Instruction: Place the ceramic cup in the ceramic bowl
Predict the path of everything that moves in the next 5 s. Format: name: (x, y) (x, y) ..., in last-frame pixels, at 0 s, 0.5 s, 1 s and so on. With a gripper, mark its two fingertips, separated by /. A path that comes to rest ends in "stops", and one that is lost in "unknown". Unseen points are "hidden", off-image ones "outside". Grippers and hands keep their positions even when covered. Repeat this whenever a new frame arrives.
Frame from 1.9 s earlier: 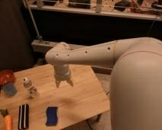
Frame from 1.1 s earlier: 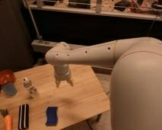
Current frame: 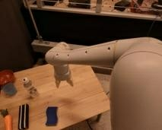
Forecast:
robot's right gripper: (56, 85)/(72, 83) (56, 85)/(72, 83) (56, 85)/(72, 83) (58, 82)/(73, 80) (57, 71)/(71, 69) (48, 65)/(61, 61) (37, 64)/(49, 59) (23, 68)/(36, 61) (13, 73)/(26, 66) (7, 78)/(22, 70) (8, 83)/(22, 75)

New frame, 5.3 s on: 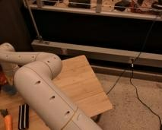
blue-gray ceramic cup: (9, 89) (9, 89) (9, 89) (9, 89) (9, 89) hidden (4, 78) (2, 76) (2, 76) (2, 77) (3, 78)
robot's right gripper: (8, 85)/(22, 77) (9, 87)/(23, 78) (7, 88)/(20, 79) (11, 88)/(19, 83) (13, 83)/(14, 83) (10, 77)/(11, 77) (6, 73)/(7, 72) (4, 72)/(5, 71) (3, 73)/(4, 72) (2, 74)/(5, 71) outside/(10, 69)

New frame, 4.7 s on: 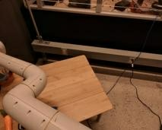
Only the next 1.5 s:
robot's right gripper: (0, 75)/(7, 70) outside/(11, 68) outside/(12, 68) outside/(11, 62)

